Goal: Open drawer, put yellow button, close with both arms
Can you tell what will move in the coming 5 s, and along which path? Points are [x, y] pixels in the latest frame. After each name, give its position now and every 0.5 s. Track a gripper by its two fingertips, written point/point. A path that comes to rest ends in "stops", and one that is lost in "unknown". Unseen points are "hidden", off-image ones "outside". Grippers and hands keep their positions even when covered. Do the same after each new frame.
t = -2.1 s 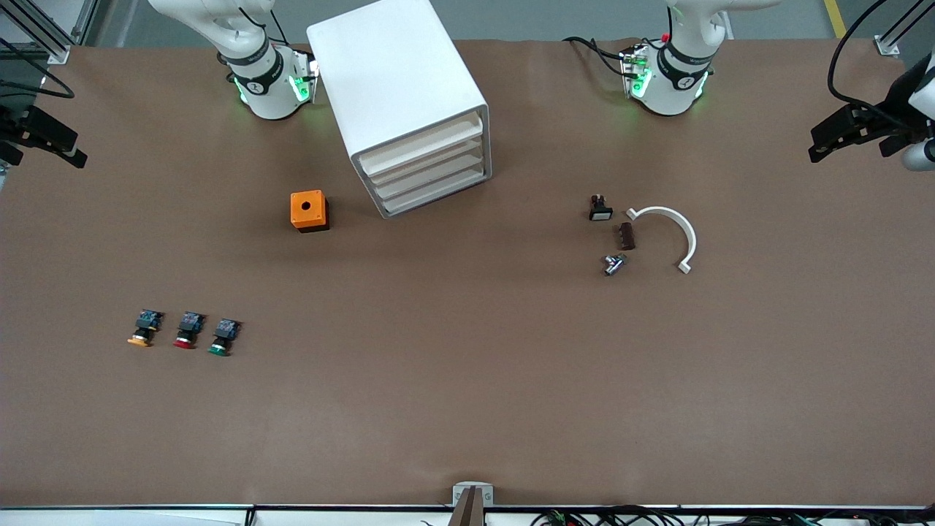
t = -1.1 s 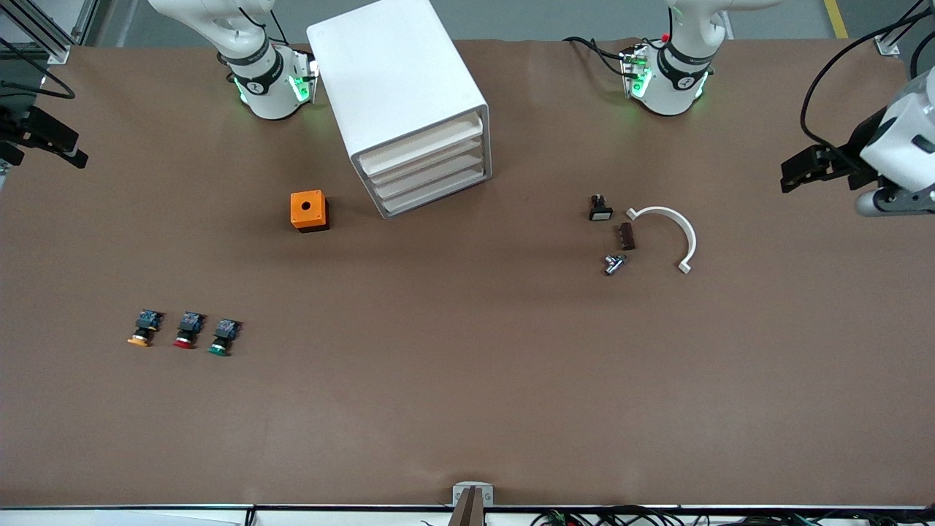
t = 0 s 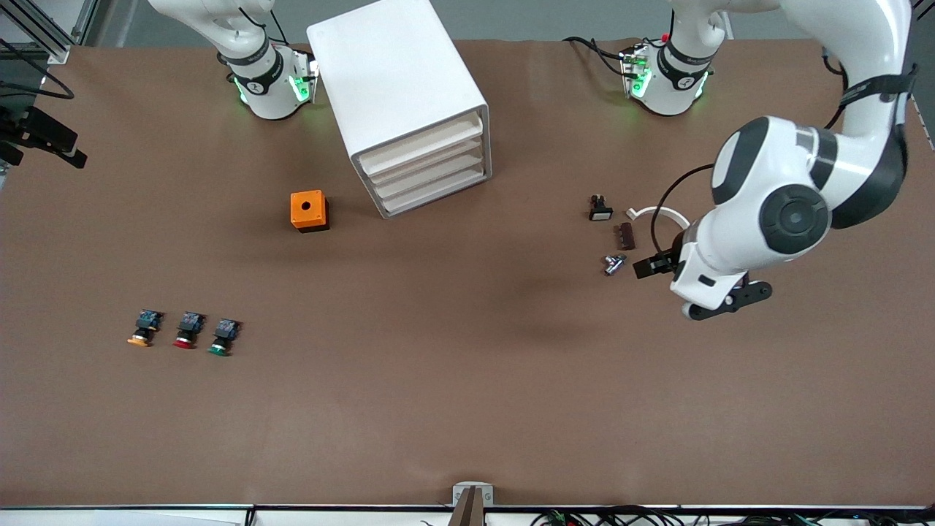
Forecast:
yellow push button: [145, 327] [145, 327] [145, 327] [145, 327] [145, 327] [145, 327] [145, 327] [145, 327] [145, 328] [146, 328] [150, 297]
white drawer: [396, 89] [396, 89] [396, 89] [396, 89] [396, 89] [396, 89] [396, 89] [409, 118] [423, 148] [428, 159] [428, 159]
robot's left gripper: [644, 270]/[690, 254] [579, 271]/[615, 244] [520, 251]/[545, 217] [486, 225]/[491, 184] [462, 205]/[450, 169] [434, 180]/[423, 155] [420, 161]/[412, 142] [426, 170]/[425, 165] [448, 211]/[446, 205] [460, 244]/[453, 213] [512, 291]/[504, 253]
robot's right gripper: [22, 160]/[82, 163] [12, 160]/[73, 163] [16, 218]/[73, 221] [10, 258]/[62, 261] [46, 296]/[92, 300] [95, 312]/[134, 317] [119, 314]/[156, 320] [125, 321]/[161, 327] [134, 323]/[160, 327] [141, 325]/[157, 328] [129, 300]/[145, 303]

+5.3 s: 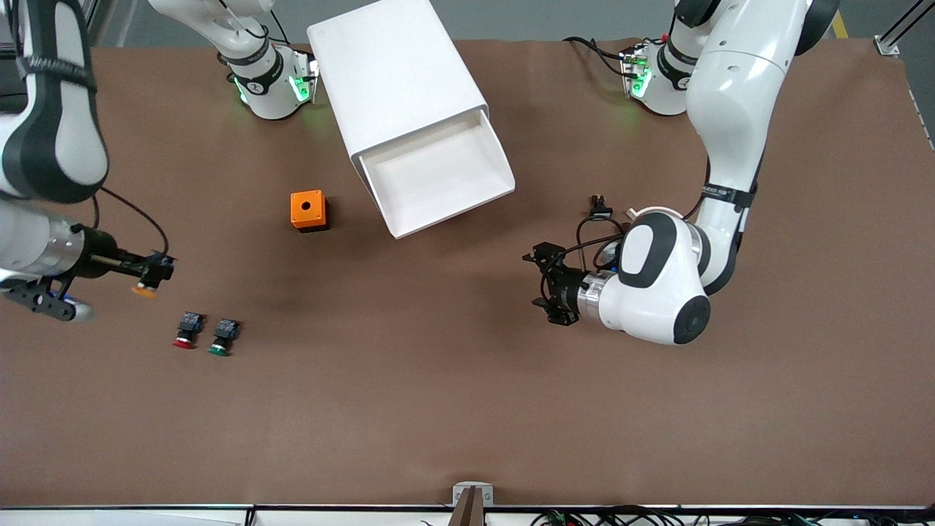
yellow push button: [152, 276] [257, 205] [359, 158] [411, 160] [427, 167] [437, 174] [443, 178] [445, 179] [441, 174] [435, 169] hidden
white drawer: [428, 159] [428, 159] [428, 159] [428, 159] [428, 159] [428, 159] [428, 159] [428, 159] [424, 154] [414, 134] [399, 96]
robot's left gripper: [536, 300]/[527, 259] [585, 319]/[578, 274] [622, 323]/[622, 274] [628, 302]/[649, 257] [613, 281]/[652, 250] [569, 260]/[613, 241] [527, 254]/[571, 241] [501, 252]/[543, 238] [459, 233]/[499, 218] [433, 208]/[472, 194] [416, 181]/[452, 164]
robot's right gripper: [153, 266]/[171, 272] [258, 194]/[273, 207] [376, 139]/[388, 154] [419, 147]/[430, 162] [429, 155]/[440, 170] [438, 163]/[448, 178] [446, 165]/[456, 182] [421, 152]/[448, 186] [287, 170]/[331, 197] [114, 198]/[166, 208] [50, 200]/[104, 209]

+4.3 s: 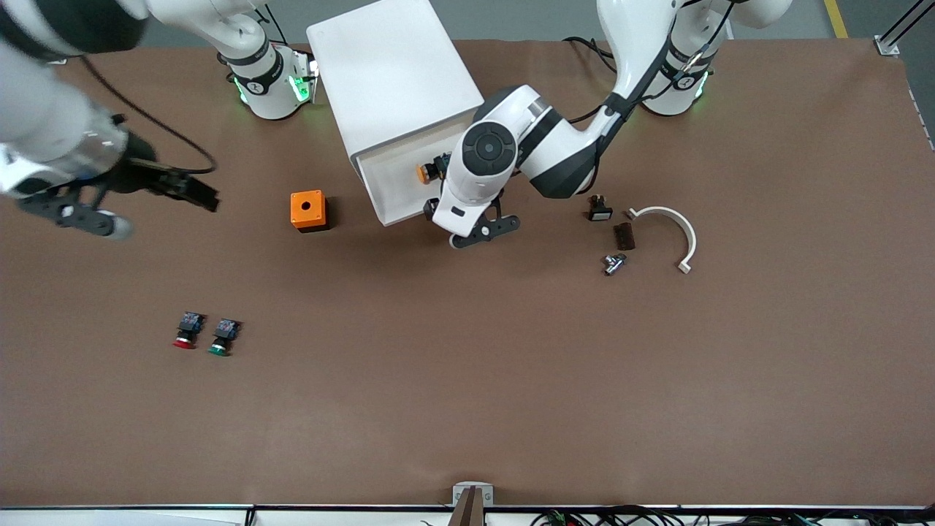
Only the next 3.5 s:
white drawer: [419, 148] [404, 109] [396, 89] stops
robot's left gripper: [440, 216]/[479, 202] [421, 190]/[459, 175] [412, 174]/[448, 156] [432, 207]/[467, 185] [535, 276]/[576, 254] [684, 285]/[733, 265] [771, 231]/[831, 217] [795, 155]/[862, 144]
robot's right gripper: [170, 188]/[221, 204] [56, 200]/[108, 208] [51, 207]/[108, 211] [25, 207]/[86, 211] [40, 186]/[99, 189] [33, 180]/[93, 183] [34, 178]/[93, 181] [25, 177]/[85, 179]

